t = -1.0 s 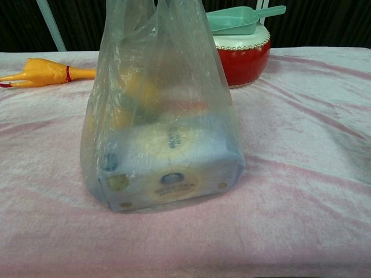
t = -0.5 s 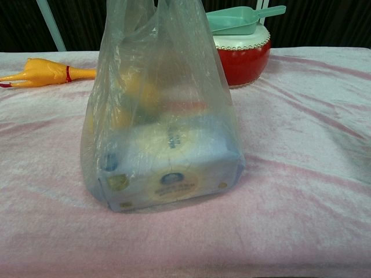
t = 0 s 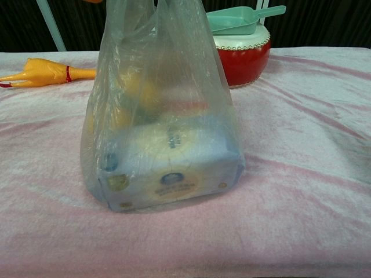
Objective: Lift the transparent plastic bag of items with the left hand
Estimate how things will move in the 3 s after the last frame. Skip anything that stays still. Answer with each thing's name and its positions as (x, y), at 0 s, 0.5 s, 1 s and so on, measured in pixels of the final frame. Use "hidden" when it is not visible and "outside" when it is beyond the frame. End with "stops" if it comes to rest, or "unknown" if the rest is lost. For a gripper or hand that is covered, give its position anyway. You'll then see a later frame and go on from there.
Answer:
transparent plastic bag of items: (161, 111) (163, 111) (166, 111) (172, 106) (183, 83) (184, 60) (211, 53)
robot's left hand: (130, 1) (170, 1) (214, 6) outside outside outside outside

